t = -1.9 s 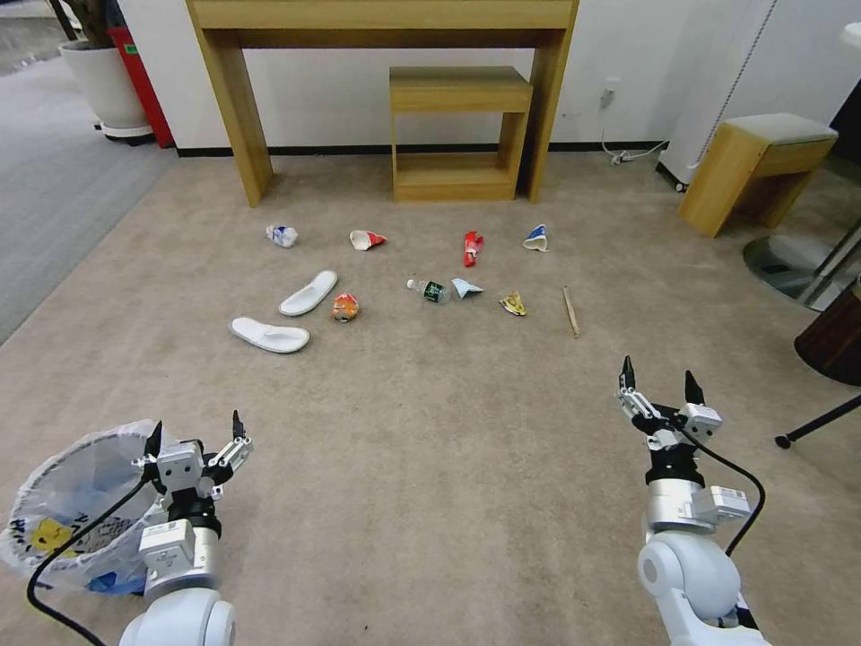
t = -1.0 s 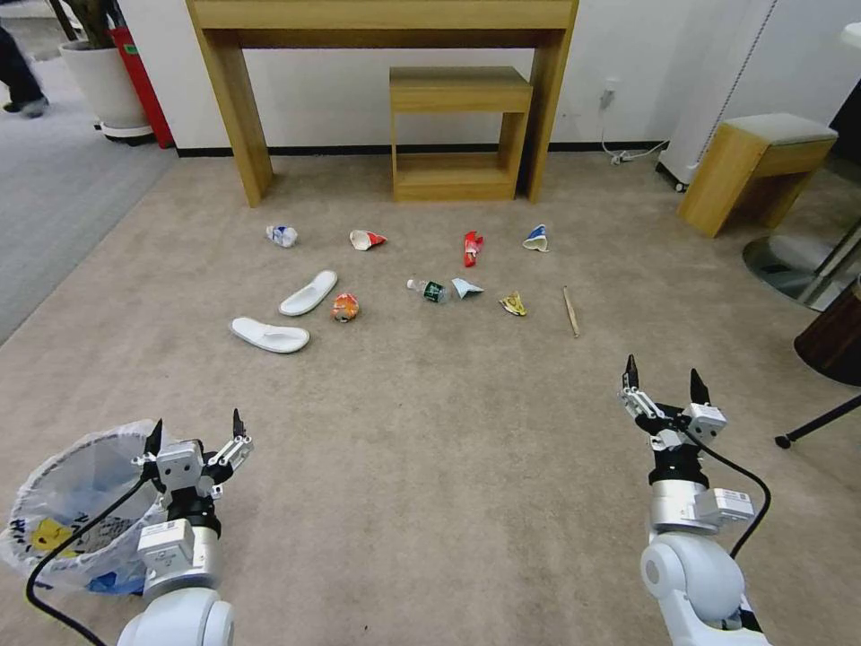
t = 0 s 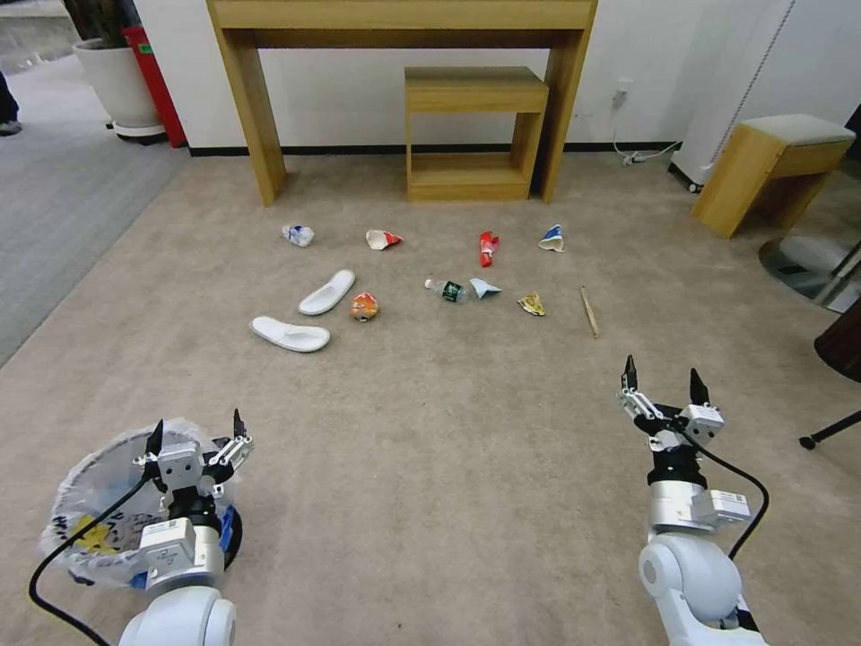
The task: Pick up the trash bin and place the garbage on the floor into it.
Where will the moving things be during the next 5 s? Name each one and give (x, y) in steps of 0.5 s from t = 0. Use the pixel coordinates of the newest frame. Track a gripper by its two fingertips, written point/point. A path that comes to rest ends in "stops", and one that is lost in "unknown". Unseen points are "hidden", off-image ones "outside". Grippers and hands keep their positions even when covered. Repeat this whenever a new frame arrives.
trash bin with white plastic liner: (141, 506) (168, 505) (192, 505) (214, 505) (237, 505) (263, 505) (288, 505) (299, 505) (305, 505) stops
robot's left gripper: (165, 427)/(239, 414) (165, 428)/(239, 415) (163, 429)/(238, 416) (164, 428)/(239, 415) (163, 427)/(238, 414) (162, 427)/(237, 414) (161, 427)/(237, 414) (166, 433)/(239, 420) (146, 434)/(224, 421) (180, 434)/(252, 424) (209, 446)/(274, 438)
robot's right gripper: (694, 373)/(630, 359) (695, 373)/(632, 360) (695, 371)/(631, 358) (693, 370)/(629, 358) (690, 371)/(626, 359) (685, 371)/(621, 360) (684, 372)/(619, 361) (686, 371)/(623, 360) (693, 372)/(629, 360) (708, 376)/(641, 365) (716, 381)/(647, 369)

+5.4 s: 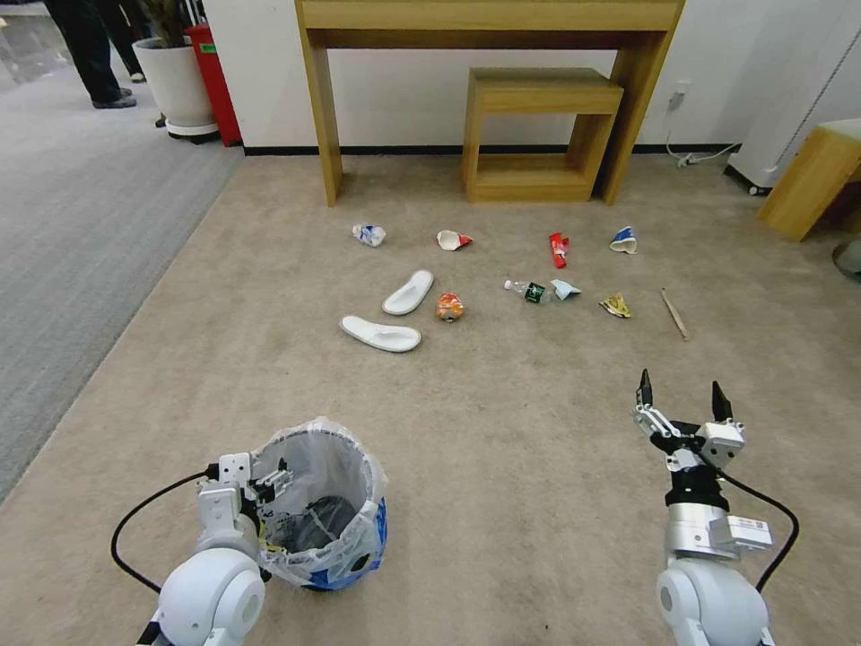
robot's left gripper: (222, 466)/(283, 458) (220, 499)/(280, 488) (217, 507)/(278, 495) (218, 504)/(279, 491) (209, 504)/(271, 490) (213, 512)/(273, 498) (216, 512)/(270, 501) (236, 509)/(255, 504) (240, 509)/(252, 506) (241, 505)/(254, 503) (243, 499)/(251, 497)
robot's right gripper: (717, 385)/(647, 372) (704, 388)/(635, 375) (700, 386)/(632, 374) (695, 382)/(628, 370) (690, 379)/(623, 367) (690, 382)/(623, 369) (689, 384)/(622, 371) (693, 386)/(625, 373) (695, 388)/(627, 374) (697, 393)/(629, 379) (701, 395)/(633, 381)

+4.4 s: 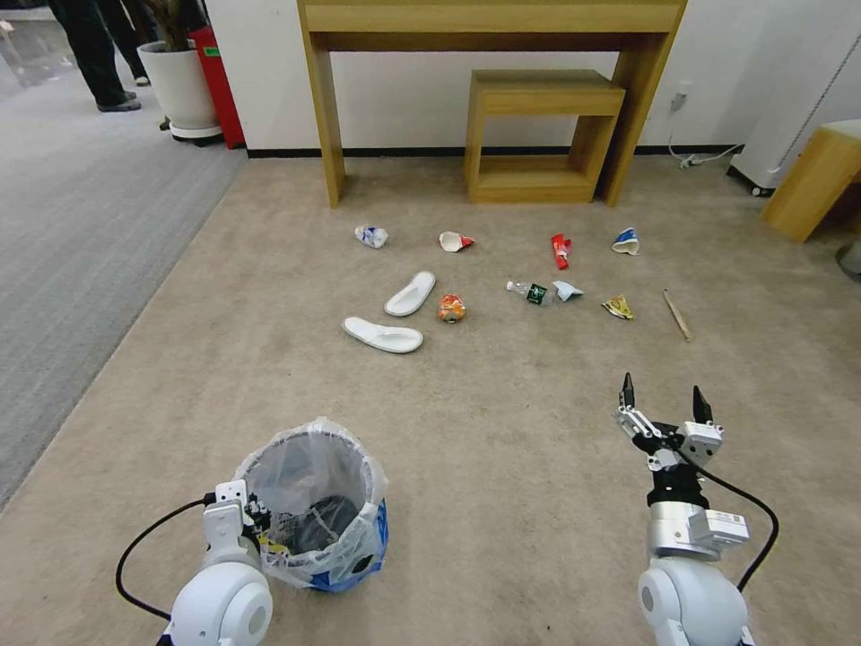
trash bin with white plastic liner: (311, 506) (305, 499) (298, 493) (292, 484) (285, 475) (281, 466) (285, 472) (284, 489) (279, 494) (276, 489) (273, 484)
robot's left gripper: (240, 506)/(252, 504) (242, 501)/(254, 499) (232, 486)/(235, 485) (224, 474)/(225, 474) (218, 462)/(219, 462) (217, 458)/(217, 458) (220, 469)/(221, 469) (218, 485)/(219, 485) (212, 482)/(212, 481) (209, 475)/(210, 475) (208, 474)/(209, 473)
robot's right gripper: (696, 391)/(628, 377) (701, 395)/(632, 381) (702, 399)/(634, 384) (700, 401)/(633, 386) (706, 401)/(638, 386) (710, 400)/(640, 386) (711, 403)/(641, 391) (705, 410)/(635, 400) (695, 413)/(627, 403) (691, 413)/(622, 404) (685, 414)/(617, 406)

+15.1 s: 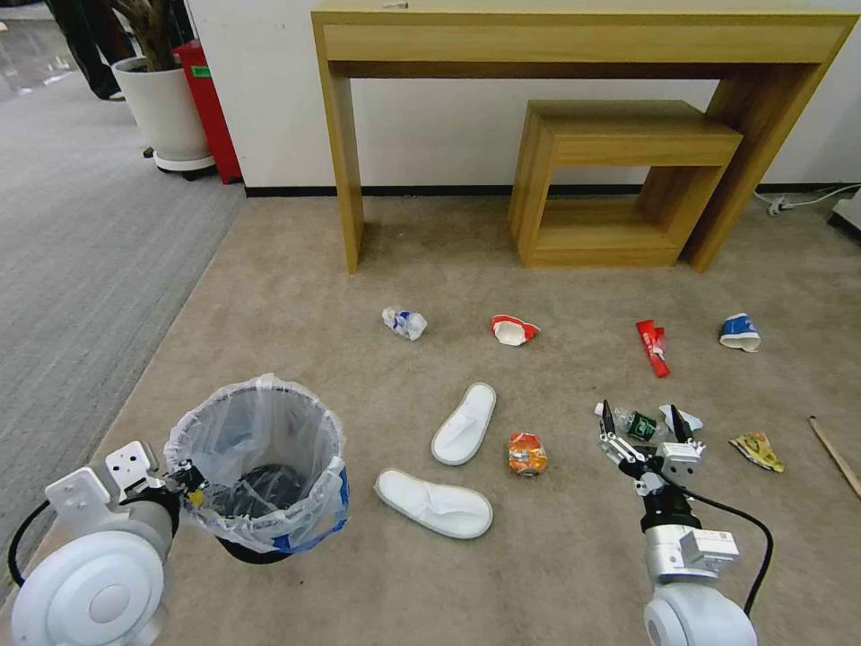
robot's left gripper: (188, 465)/(189, 464) (189, 465)/(190, 465) (191, 467)/(192, 467) (192, 471)/(193, 470) (193, 473)/(194, 472) (194, 476)/(195, 475) stops
robot's right gripper: (673, 410)/(605, 404) (671, 407)/(604, 402) (654, 399)/(591, 405) (609, 412)/(561, 448) (583, 459)/(546, 506) (584, 469)/(547, 517) (570, 471)/(536, 519) (565, 494)/(534, 541) (570, 499)/(538, 545) (556, 504)/(526, 549) (541, 506)/(513, 549)

